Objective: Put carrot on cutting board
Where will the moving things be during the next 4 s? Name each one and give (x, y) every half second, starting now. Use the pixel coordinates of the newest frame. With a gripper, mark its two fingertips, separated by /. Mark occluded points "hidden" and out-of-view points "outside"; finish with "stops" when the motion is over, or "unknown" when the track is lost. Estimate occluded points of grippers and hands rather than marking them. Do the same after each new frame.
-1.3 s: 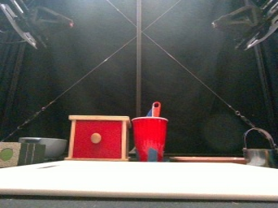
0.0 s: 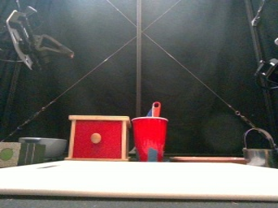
left gripper: (73, 54)/(72, 56) (74, 53)/(73, 55) (73, 55)/(72, 58) (72, 57)/(71, 60) (72, 56)/(71, 59) (72, 56)/(71, 59) (73, 52)/(73, 54) (76, 46)/(75, 49) (78, 41)/(77, 44)
right gripper: outside outside outside outside outside (161, 149)/(215, 159) (164, 126)/(204, 138) (167, 96)/(191, 112) (170, 66)/(177, 85)

